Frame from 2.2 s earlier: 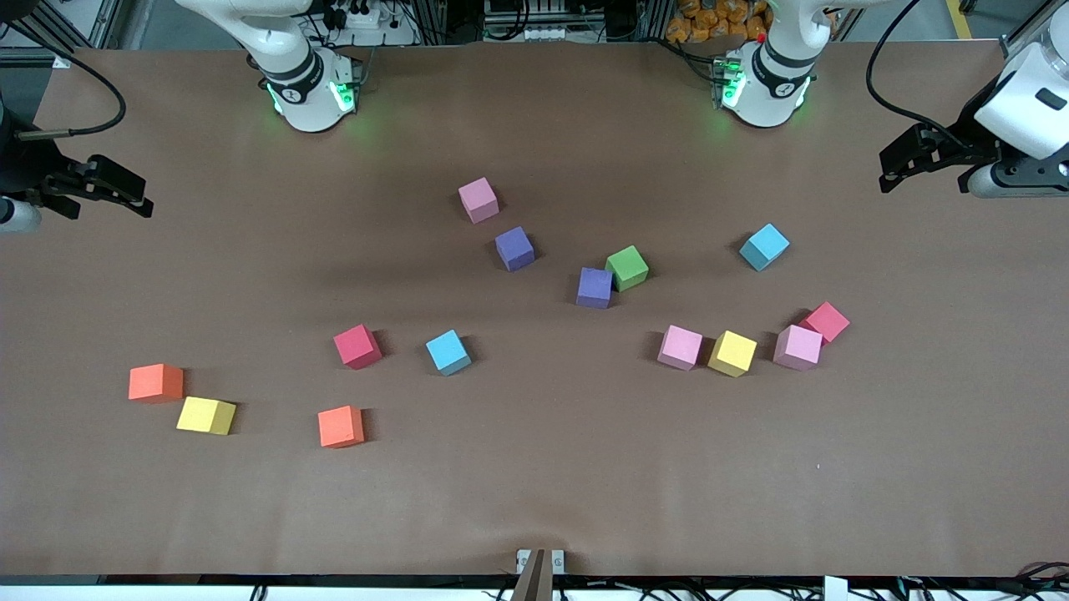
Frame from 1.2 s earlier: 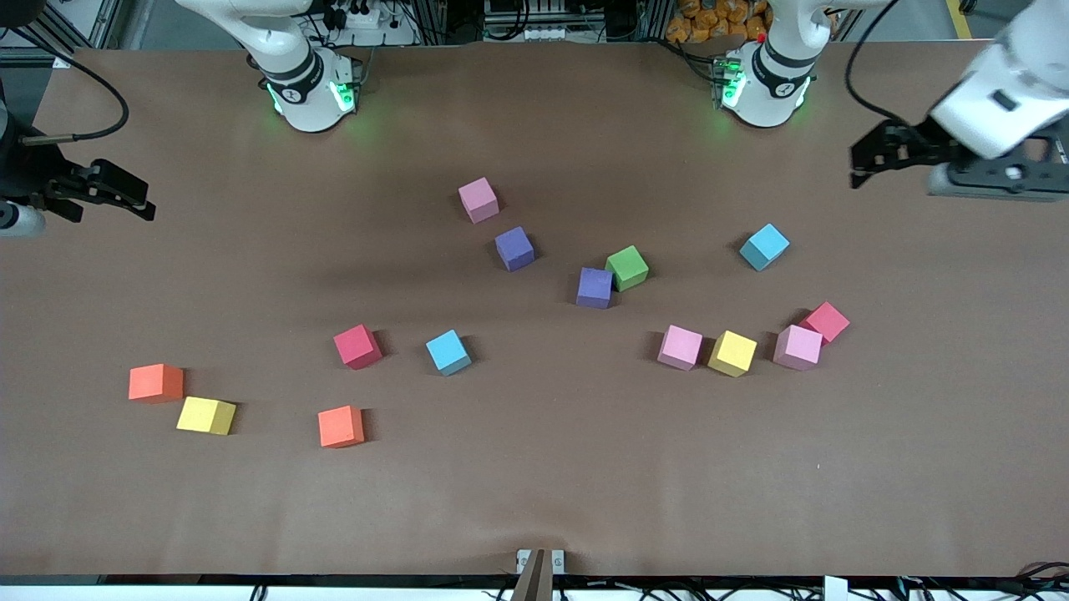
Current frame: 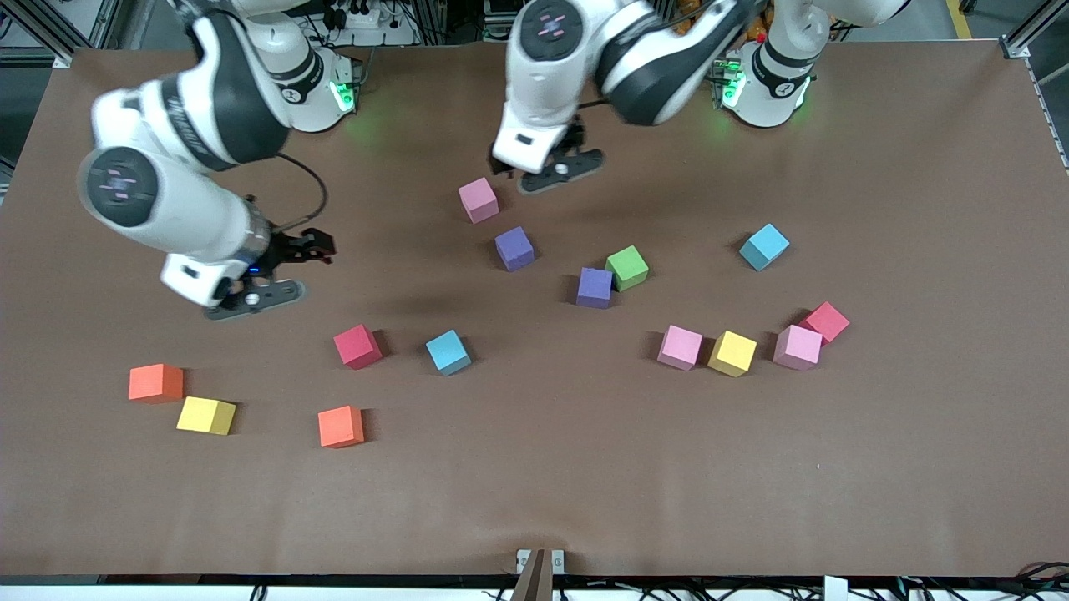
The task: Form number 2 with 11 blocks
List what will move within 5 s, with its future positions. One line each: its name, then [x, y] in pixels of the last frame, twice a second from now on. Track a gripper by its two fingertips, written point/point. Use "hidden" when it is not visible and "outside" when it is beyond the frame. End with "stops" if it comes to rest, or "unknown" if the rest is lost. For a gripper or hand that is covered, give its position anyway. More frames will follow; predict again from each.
pink cube: [479, 200] [479, 200] [479, 200] [479, 200] [479, 200] [479, 200] [483, 198] [508, 179] [533, 162] stops
robot's left gripper: [512, 174]/[560, 157] [476, 190]/[515, 169] [467, 197]/[505, 178] [461, 203]/[498, 186] [458, 208]/[495, 192] [464, 208]/[496, 194] [467, 199]/[492, 192] [499, 161]/[525, 157] [519, 162]/[545, 160] stops
robot's right gripper: [270, 273]/[324, 259] [287, 290]/[336, 277] [307, 306]/[354, 293] [313, 315]/[359, 302] [310, 352]/[353, 333] [321, 356]/[362, 335] [332, 360]/[372, 338] [337, 359]/[376, 338] [346, 356]/[371, 342] stops

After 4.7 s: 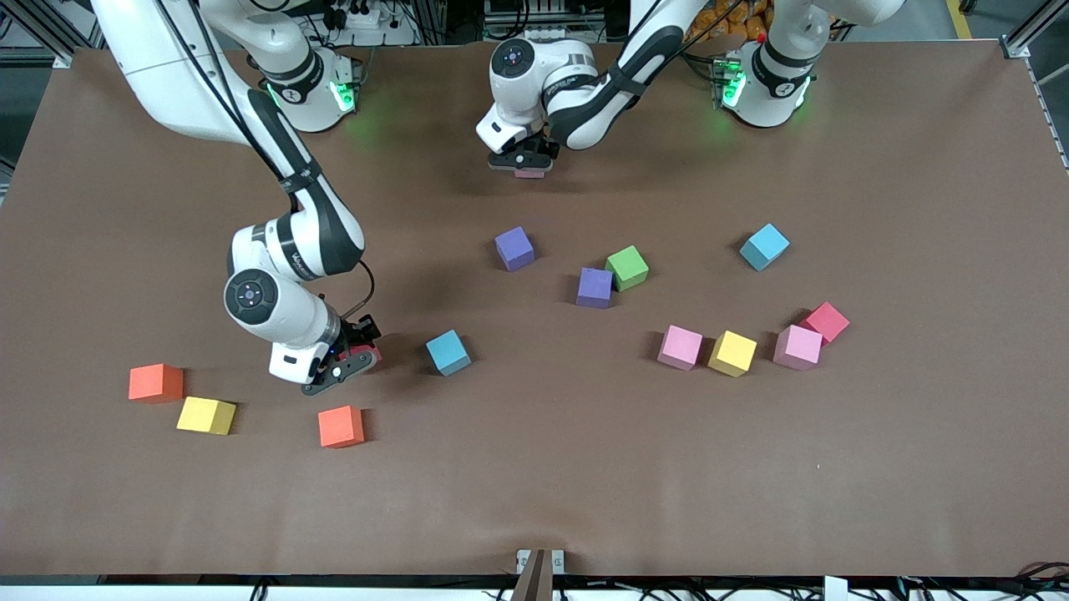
red cube: [357, 347] [373, 341] [381, 334] [383, 305] [395, 273] [424, 214] [424, 182] [446, 174] [456, 165] [462, 156] [475, 156]
robot's left gripper: [516, 161]/[541, 162] [508, 161]/[547, 161] [508, 169]/[548, 165] [520, 207]/[563, 203] [536, 258]/[581, 253] [530, 284]/[573, 272] [568, 299]/[609, 283] [592, 320]/[620, 285] [598, 318]/[607, 276] [587, 305]/[592, 263] [587, 305]/[592, 263]
robot's right gripper: [345, 358]/[370, 344] [355, 350]/[382, 340] [366, 343]/[393, 334] [376, 309]/[405, 299] [377, 283]/[407, 273] [404, 228]/[431, 212] [413, 189]/[429, 165] [445, 186]/[448, 159] [455, 181]/[457, 155] [461, 167]/[465, 142] [476, 163]/[480, 140]

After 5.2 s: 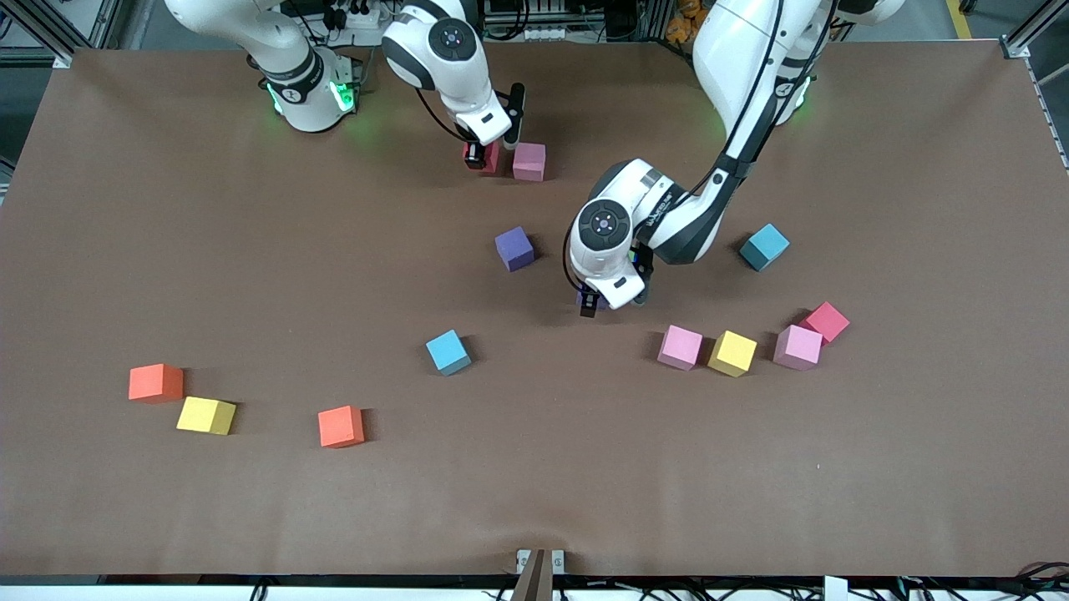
purple cube: [595, 287] [595, 287] [595, 287] [595, 287] [599, 293] [611, 288] [627, 277] [636, 266] [627, 247] [612, 224] [609, 208]
robot's left gripper: [588, 305]/[593, 264] [589, 307]/[595, 267] [589, 309]/[597, 270] [589, 306]/[595, 278] [594, 310]/[599, 283] [608, 298]/[612, 271] [624, 292]/[628, 264] [638, 279]/[641, 250] [617, 257]/[619, 228] [607, 235]/[607, 207] [607, 220]/[607, 192]
robot's right gripper: [480, 165]/[483, 142] [488, 164]/[491, 142] [495, 163]/[498, 141] [494, 173]/[496, 150] [497, 172]/[500, 150] [498, 171]/[501, 149] [499, 171]/[503, 149] [501, 172]/[505, 149] [499, 178]/[505, 142] stops

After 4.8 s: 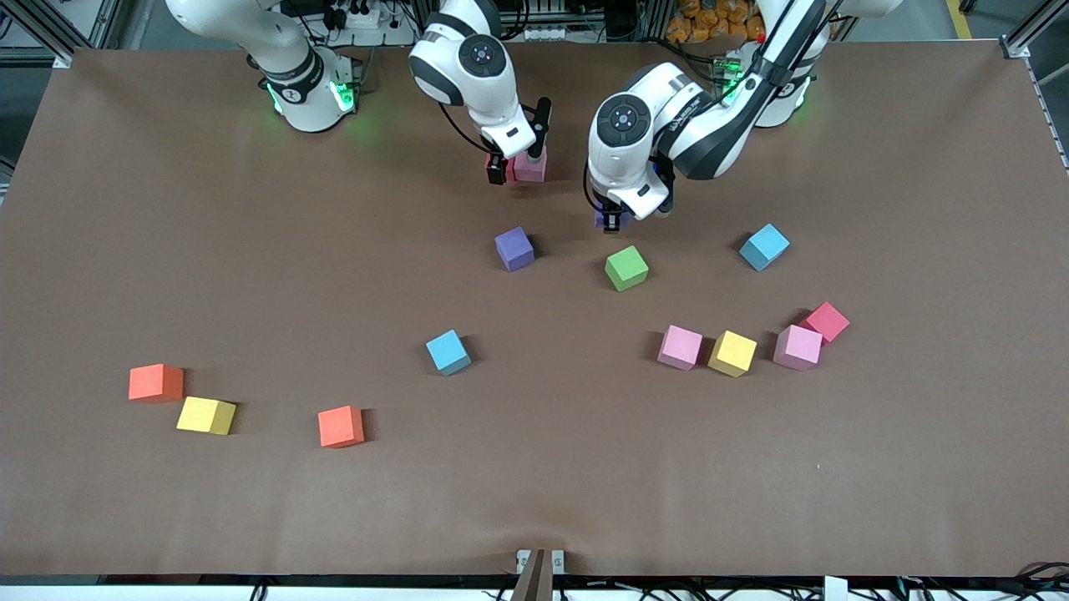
purple cube: [613, 214] [600, 197] [586, 179] [571, 161] [570, 165] [569, 169] [566, 168] stops
robot's left gripper: [609, 225]/[609, 197] [597, 210]/[597, 183] [583, 199]/[582, 173] [566, 175]/[566, 150] [569, 179]/[570, 156] [566, 184]/[568, 161] [563, 184]/[564, 161] stops
robot's right gripper: [501, 180]/[509, 143] [492, 176]/[503, 139] [432, 230]/[462, 194] [352, 324]/[396, 294] [314, 395]/[360, 372] [319, 418]/[365, 399] [319, 420]/[364, 403] [318, 425]/[364, 414] [311, 434]/[357, 423] [315, 440]/[360, 431] [315, 441]/[360, 432]

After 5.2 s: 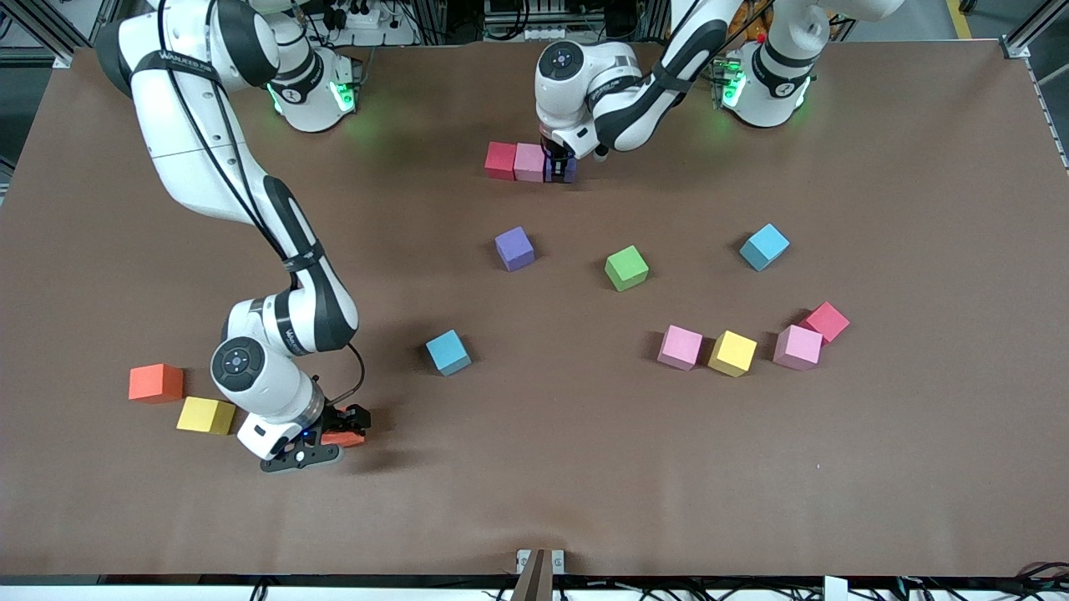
orange cube: [341, 427] [347, 419] [354, 411] [370, 384] [399, 352] [449, 307] [460, 282] [452, 267] [455, 253] [465, 243] [473, 235]
robot's right gripper: [315, 441]/[360, 432] [325, 441]/[353, 435] [337, 424]/[366, 418] [355, 399]/[382, 392] [387, 362]/[415, 352] [432, 326]/[460, 315] [441, 290]/[469, 280] [431, 277]/[458, 268] [438, 270]/[466, 262] [449, 260]/[477, 253] [458, 252]/[486, 247]

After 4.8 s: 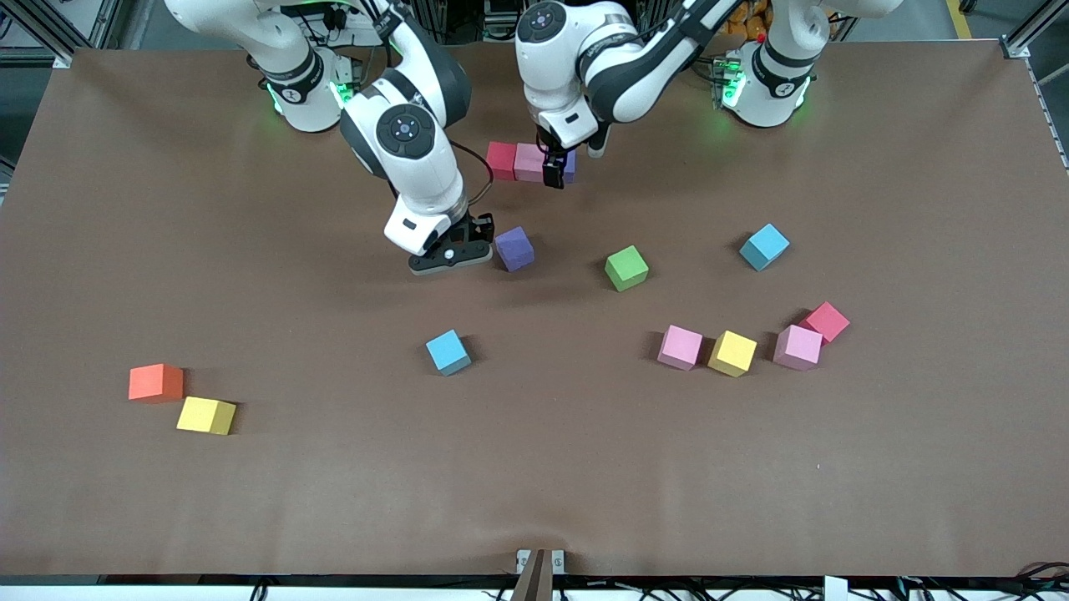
orange cube: [463, 240] [492, 226] [527, 208] [551, 199] stops
robot's left gripper: [558, 186]/[568, 149] [593, 220]/[615, 183] [626, 242]/[666, 215] [664, 259]/[714, 252] [647, 268]/[694, 261] [621, 272]/[664, 257] [619, 274]/[660, 258] [619, 279]/[657, 259] [618, 279]/[656, 259] stops
robot's right gripper: [448, 257]/[476, 251] [478, 236]/[506, 232] [512, 214]/[539, 212] [536, 207]/[561, 206] [544, 207]/[568, 206] [544, 205]/[568, 204] [544, 206]/[568, 205] [545, 206]/[568, 206] [545, 206]/[568, 206] [545, 206]/[569, 205] [538, 205]/[578, 204]

